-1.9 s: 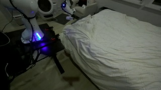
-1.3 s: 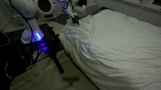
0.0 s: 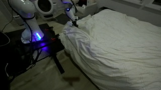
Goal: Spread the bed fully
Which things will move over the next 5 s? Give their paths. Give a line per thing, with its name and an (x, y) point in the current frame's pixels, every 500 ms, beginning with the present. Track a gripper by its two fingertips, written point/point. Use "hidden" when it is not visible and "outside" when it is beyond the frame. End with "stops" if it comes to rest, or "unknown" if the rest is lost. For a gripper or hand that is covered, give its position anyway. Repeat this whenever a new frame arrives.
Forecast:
gripper: (77, 29)/(77, 29) (78, 26)/(77, 26) (75, 20)/(75, 20) (71, 21)/(70, 21) (67, 20)/(67, 20) (65, 20)/(65, 20) (58, 14)/(55, 14) (66, 11)/(61, 11) (72, 14)/(67, 14) (74, 18)/(70, 18) (77, 19)/(73, 19)

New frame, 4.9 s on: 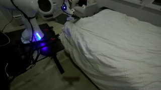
gripper: (77, 19)/(73, 19) (79, 19)/(75, 20) (78, 21)/(74, 22) (79, 21)/(75, 22) (79, 22)/(75, 23) (78, 23)/(76, 24) (77, 24)/(77, 24) (79, 22)/(79, 22) (77, 19)/(77, 19) (75, 17)/(75, 17) (74, 14)/(74, 14)

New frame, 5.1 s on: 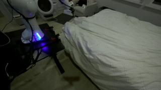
gripper: (73, 14)/(73, 14) (71, 12)/(68, 11) (77, 13)/(73, 12) (78, 17)/(73, 16) (79, 18)/(75, 17) (79, 19)/(74, 17) (79, 19)/(75, 17) (79, 19)/(75, 17) (78, 19)/(74, 18) (75, 24)/(71, 22) (75, 22)/(71, 21)

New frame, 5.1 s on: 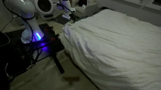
gripper: (75, 22)/(71, 21) (74, 24)/(69, 22) (74, 25)/(69, 24) (74, 26)/(69, 24) (75, 26)/(70, 26) (74, 29)/(68, 29) (74, 30)/(70, 30) (72, 30)/(71, 30) (68, 29)/(68, 29) (66, 28)/(66, 28) (65, 28)/(65, 28)

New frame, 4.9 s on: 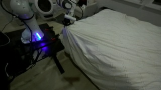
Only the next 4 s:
gripper: (65, 28)/(65, 28) (65, 27)/(65, 27) (64, 27)/(63, 27) (63, 29)/(63, 29) (63, 34)/(63, 34) (64, 37)/(64, 37) (67, 36)/(64, 35) (72, 32)/(67, 30) (74, 29)/(69, 27)

